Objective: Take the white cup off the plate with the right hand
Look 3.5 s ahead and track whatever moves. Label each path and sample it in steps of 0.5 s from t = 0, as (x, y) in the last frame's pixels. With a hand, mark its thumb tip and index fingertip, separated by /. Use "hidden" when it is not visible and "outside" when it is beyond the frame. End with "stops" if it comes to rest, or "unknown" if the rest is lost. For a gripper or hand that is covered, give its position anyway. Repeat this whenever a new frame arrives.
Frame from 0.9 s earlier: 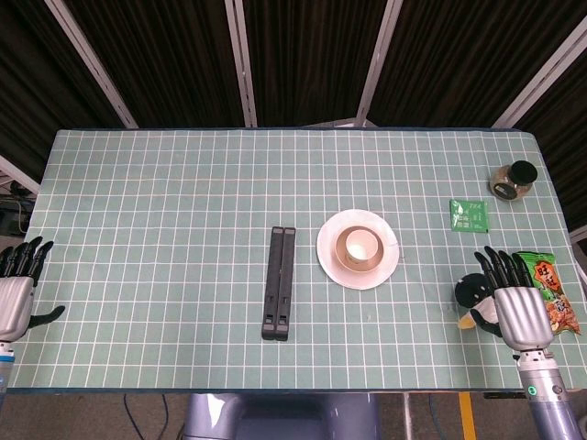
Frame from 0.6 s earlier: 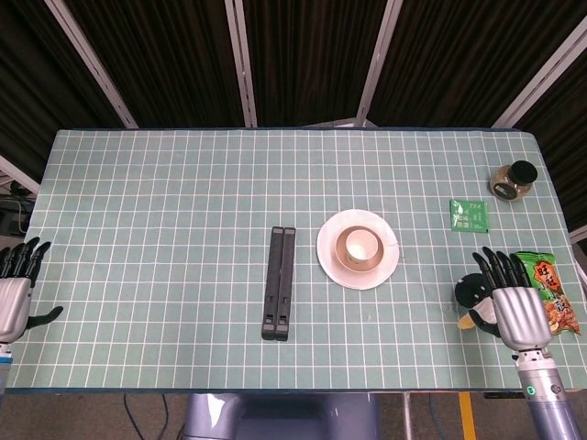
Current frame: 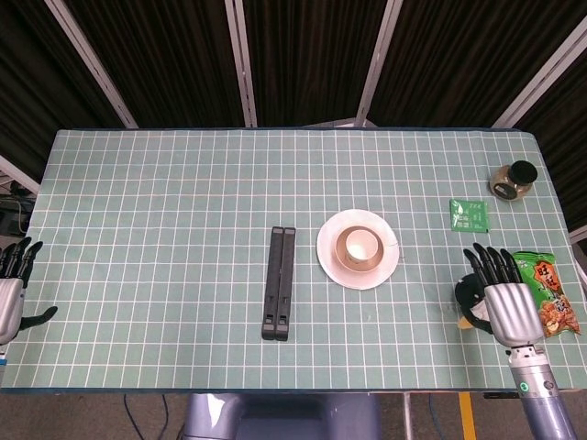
white cup: (361, 246) (361, 246) (361, 246) (361, 246) (361, 246) (369, 233) (437, 226) (441, 247)
right robot hand: (463, 308)/(465, 250) (411, 288)/(408, 265) (374, 276)/(371, 256) (366, 270)/(364, 254) (361, 263)/(360, 253) (372, 249)/(372, 244) (438, 242)/(438, 236) (443, 261)/(444, 256)

